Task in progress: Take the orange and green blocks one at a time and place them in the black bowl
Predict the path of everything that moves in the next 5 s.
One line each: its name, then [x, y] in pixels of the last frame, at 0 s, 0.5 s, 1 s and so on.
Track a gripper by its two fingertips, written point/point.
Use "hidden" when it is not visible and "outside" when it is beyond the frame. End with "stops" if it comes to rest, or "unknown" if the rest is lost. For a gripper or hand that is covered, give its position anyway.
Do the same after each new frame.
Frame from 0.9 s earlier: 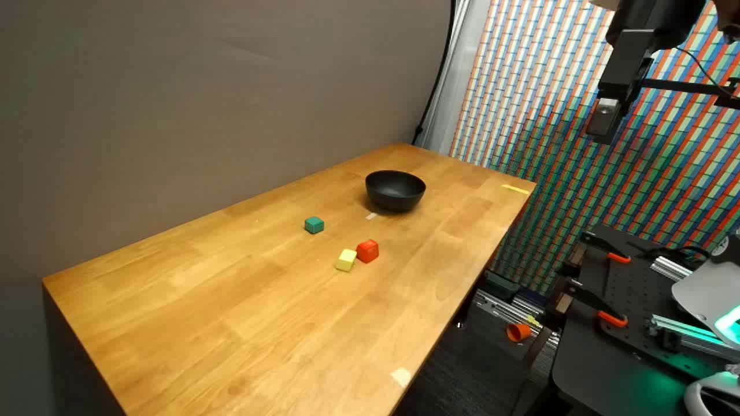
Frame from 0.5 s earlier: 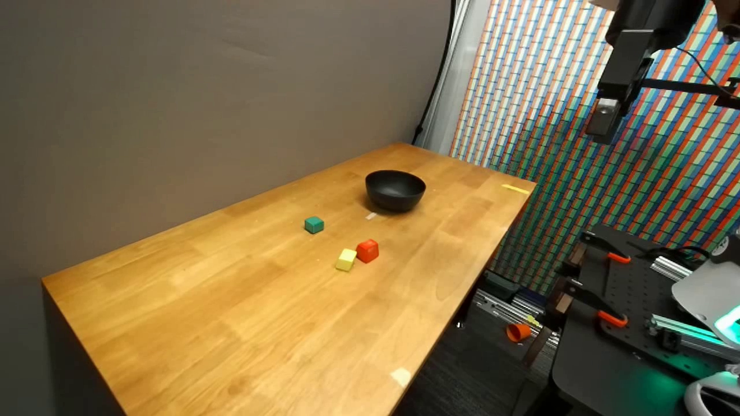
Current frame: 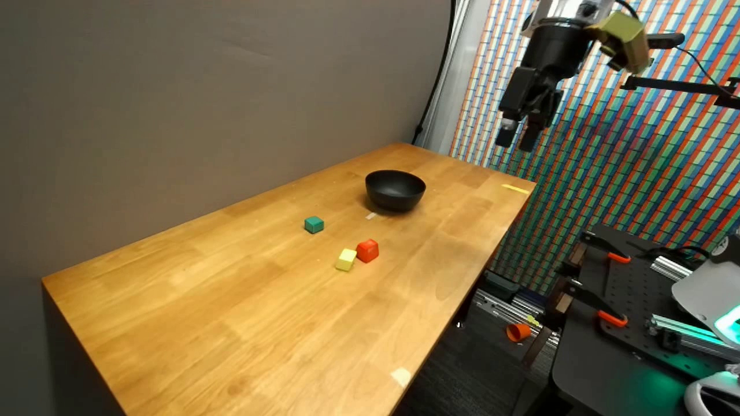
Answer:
orange block: [368, 251] [368, 251] [368, 251] [369, 250] [372, 248] [375, 234] [380, 206] [386, 200] [392, 194] stops
gripper: [522, 150]/[501, 146] [457, 175]/[434, 177] [405, 206]/[382, 212] [383, 223]/[359, 231] [382, 236]/[360, 248] [379, 243]/[368, 250] [386, 190]/[375, 197] [412, 164]/[399, 172] [413, 160]/[399, 167] [399, 169]/[372, 176] [351, 198]/[324, 201]

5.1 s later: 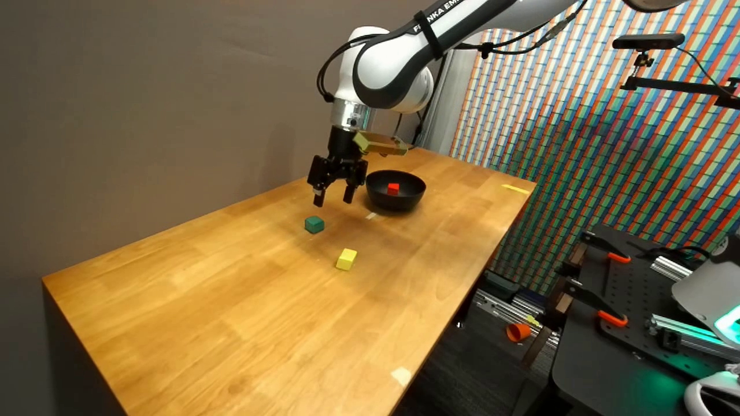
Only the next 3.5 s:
green block: [313, 224] [313, 224] [314, 224] [318, 223] [326, 216] [346, 197] [366, 178] [377, 168]
gripper: [346, 202]/[319, 206] [342, 217]/[317, 223] [334, 223]/[311, 231] [328, 224]/[315, 230] [328, 219]/[319, 223] [341, 178]/[330, 183] [367, 165]/[356, 168] [397, 177]/[385, 180]

